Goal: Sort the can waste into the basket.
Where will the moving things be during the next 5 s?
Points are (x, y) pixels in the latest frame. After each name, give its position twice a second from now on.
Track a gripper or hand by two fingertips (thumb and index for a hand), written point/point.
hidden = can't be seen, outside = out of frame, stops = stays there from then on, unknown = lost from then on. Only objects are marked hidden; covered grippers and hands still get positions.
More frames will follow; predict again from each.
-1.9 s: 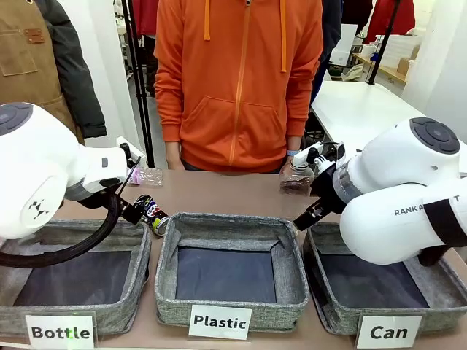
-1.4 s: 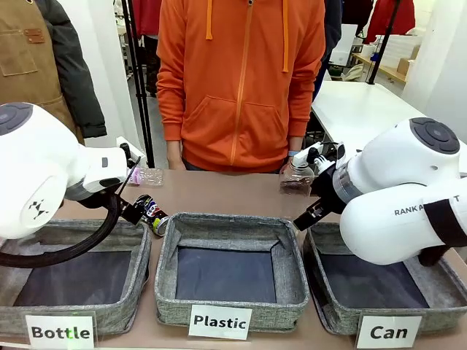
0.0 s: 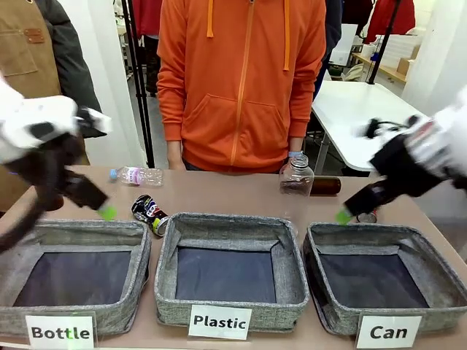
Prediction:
small plastic bottle with blue cap: (136, 176) (136, 176) (136, 176) (136, 176) (136, 176) (167, 163) (198, 192) (228, 232) (270, 270) (281, 280) (274, 279)
hand on the left: (185, 171)/(180, 179) (185, 171)/(179, 179) (186, 166)/(181, 175) (188, 153)/(183, 164) (148, 169)/(140, 184) (178, 158)/(173, 177) (194, 161)/(187, 187) (203, 171)/(195, 203) (209, 176)/(200, 212) (198, 151)/(205, 169) (176, 159)/(177, 169)
hand on the right: (282, 176)/(286, 185) (282, 176)/(286, 185) (282, 176)/(286, 185) (281, 175)/(285, 184) (280, 174)/(285, 183) (278, 174)/(283, 183) (277, 174)/(281, 183) (276, 174)/(280, 183) (274, 174)/(278, 183) (266, 174)/(271, 183) (257, 174)/(262, 183)
robot's left gripper: (119, 216)/(95, 204) outside outside outside stops
robot's right gripper: (358, 210)/(333, 218) (459, 186)/(466, 160) outside outside outside (430, 183)/(396, 168) (437, 189)/(402, 184) (422, 180)/(390, 179) (408, 173)/(378, 171) (405, 174)/(385, 183) (396, 174)/(405, 194)

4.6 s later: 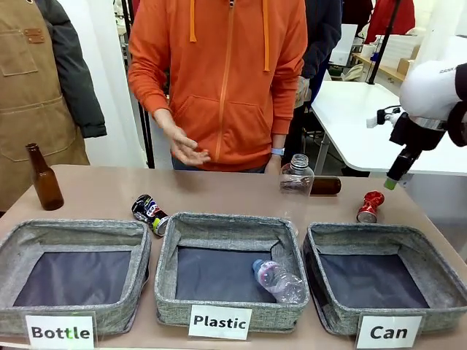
small plastic bottle with blue cap: (279, 281) (273, 278) (258, 277) (251, 277) (252, 277) (253, 277) (254, 277) (257, 277) (259, 277) (262, 277) (265, 276)
large clear plastic bottle: (295, 195) (295, 195) (295, 195) (295, 195) (295, 195) (295, 195) (295, 195) (291, 192) (285, 188) (265, 215) (244, 241)
crushed red can: (371, 207) (371, 207) (371, 207) (371, 207) (371, 207) (371, 207) (371, 207) (377, 206) (385, 204) (395, 216) (406, 228)
hand on the left: (196, 145)/(207, 159) (171, 163)/(170, 172) (158, 170)/(153, 178) (156, 170)/(151, 178) (160, 170)/(155, 178) (168, 171)/(162, 178) (175, 171)/(169, 179) stops
hand on the right: (264, 174)/(269, 183) (255, 174)/(260, 182) (251, 174)/(256, 182) (252, 174)/(257, 182) (257, 167)/(262, 177) (263, 155)/(268, 168) (269, 143)/(275, 159) (269, 155)/(281, 171) (266, 173)/(287, 190) (257, 173)/(260, 190) (249, 174)/(234, 190)
robot's right gripper: (403, 173)/(388, 186) (394, 175)/(409, 196) (378, 181)/(411, 198) (377, 181)/(409, 199) (359, 195)/(388, 210) (353, 202)/(382, 216) (358, 207)/(380, 217) (365, 212)/(375, 216) (379, 208)/(388, 213) (440, 210)/(452, 217) (405, 238)/(417, 246)

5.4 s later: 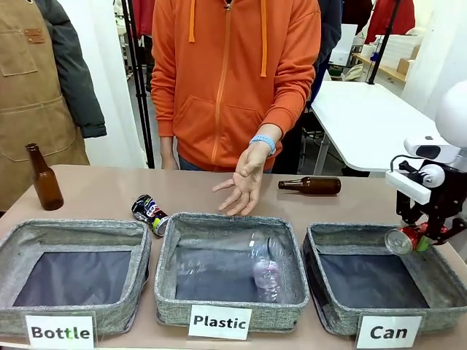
large clear plastic bottle: (228, 262) (228, 282) stops
crushed red can: (414, 237) (377, 276) stops
brown glass bottle: (311, 186) (311, 186) (311, 186) (311, 186) (311, 186) (311, 186) (311, 186) (311, 186) (306, 183) (280, 169) (255, 154)
hand on the left: (178, 170)/(172, 177) (176, 170)/(171, 177) (171, 171)/(165, 178) (164, 171)/(159, 179) (162, 171)/(156, 179) (161, 172)/(155, 180) (169, 172)/(163, 180) (185, 171)/(179, 179) (188, 171)/(182, 179) (195, 167)/(189, 175) (202, 164)/(197, 171)
hand on the right: (242, 174)/(213, 190) (248, 151)/(229, 160) (253, 146)/(251, 151) (258, 174)/(262, 182) (256, 174)/(261, 182) (258, 174)/(263, 182) (263, 174)/(268, 181) (273, 169)/(281, 175) (287, 155)/(293, 167) (273, 152)/(269, 163) (258, 149)/(245, 158)
robot's right gripper: (398, 226)/(433, 251) (400, 228)/(433, 251) (397, 214)/(429, 241) (370, 180)/(400, 198) (381, 208)/(415, 199) (372, 205)/(402, 200) (372, 194)/(379, 179) (373, 192)/(390, 169) (372, 195)/(388, 172) stops

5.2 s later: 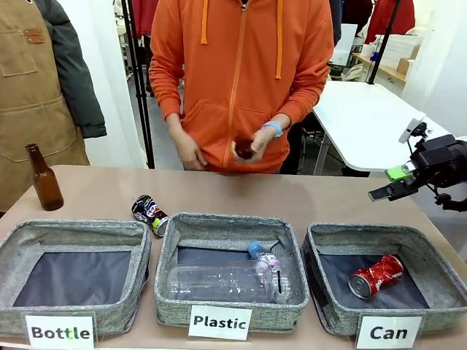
brown glass bottle: (244, 149) (229, 137) (192, 155) (114, 208) (88, 269) (92, 273) stops
hand on the left: (205, 163)/(200, 169) (232, 131)/(229, 156) (201, 149)/(187, 170) (131, 202)/(98, 211) (114, 247)/(72, 265) (131, 222)/(89, 237) (178, 176)/(161, 183) (189, 161)/(182, 166) (175, 166)/(169, 172) (165, 170)/(160, 177) (161, 168)/(151, 171)
hand on the right: (252, 148)/(236, 157) (234, 138)/(222, 147) (232, 144)/(229, 148) (267, 168)/(271, 173) (276, 172)/(280, 178) (281, 173)/(285, 180) (281, 174)/(286, 182) (276, 175)/(281, 183) (267, 175)/(272, 183) (260, 175)/(265, 183) (261, 175)/(266, 183)
robot's left gripper: outside (71, 150)/(56, 155) (85, 148)/(61, 151) (49, 138)/(28, 147) outside outside outside (20, 167)/(13, 170) (79, 187)/(62, 183) (71, 188)/(54, 184) (146, 190)/(116, 184)

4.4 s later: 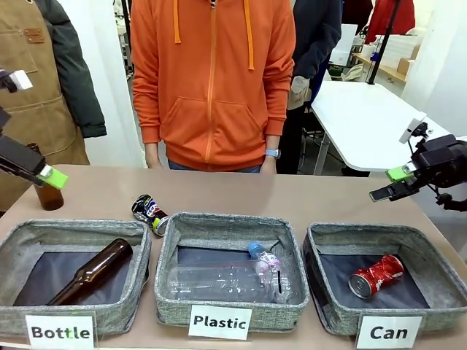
brown glass bottle: (45, 179) (45, 179) (45, 179) (47, 178) (60, 172) (126, 157) (152, 163) (105, 203) (59, 250) (54, 268) (62, 272)
hand on the left: (163, 170)/(158, 177) (174, 168)/(167, 175) (109, 165)/(87, 156) (67, 171)/(38, 154) (74, 176)/(52, 170) (143, 154)/(123, 167) (169, 158)/(144, 172) (132, 189)/(92, 204) (90, 230)/(41, 242) (86, 238)/(35, 252) (129, 200)/(97, 210)
hand on the right: (260, 175)/(265, 183) (260, 175)/(265, 183) (266, 175)/(271, 183) (270, 175)/(276, 183) (273, 175)/(278, 183) (274, 175)/(279, 183) (275, 176)/(280, 184) (277, 175)/(281, 183) (276, 174)/(281, 181) (274, 174)/(278, 181) (268, 174)/(272, 182)
robot's left gripper: (65, 184)/(49, 181) (138, 189)/(108, 183) (150, 198)/(121, 190) (153, 198)/(121, 193) (176, 182)/(140, 190) (111, 187)/(69, 194) outside outside outside outside outside

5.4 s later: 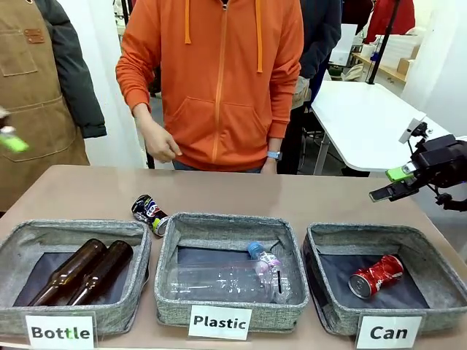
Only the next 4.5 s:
crushed black Pepsi can: (151, 215) (151, 215) (151, 215) (151, 215) (152, 215) (155, 215) (156, 212) (151, 200) (112, 190) (20, 184)
hand on the left: (180, 154)/(174, 157) (171, 168)/(164, 175) (166, 169)/(160, 175) (168, 168)/(162, 175) (169, 168)/(163, 175) outside outside outside (181, 172)/(176, 180) (185, 171)/(179, 179)
hand on the right: (260, 175)/(266, 183) (256, 174)/(261, 182) (260, 173)/(264, 181) (262, 174)/(266, 182) (263, 174)/(267, 182) (262, 174)/(267, 182) (264, 175)/(269, 184) (268, 178)/(273, 186) (271, 179)/(276, 187) (273, 177)/(278, 185)
robot's left gripper: (19, 153)/outside (138, 168)/(101, 184) (174, 189)/(141, 203) (169, 194)/(138, 208) (171, 204)/(142, 217) (165, 214)/(150, 220) (160, 214)/(157, 216) (154, 205)/(148, 208) (137, 175)/(131, 178) (31, 188)/(24, 191)

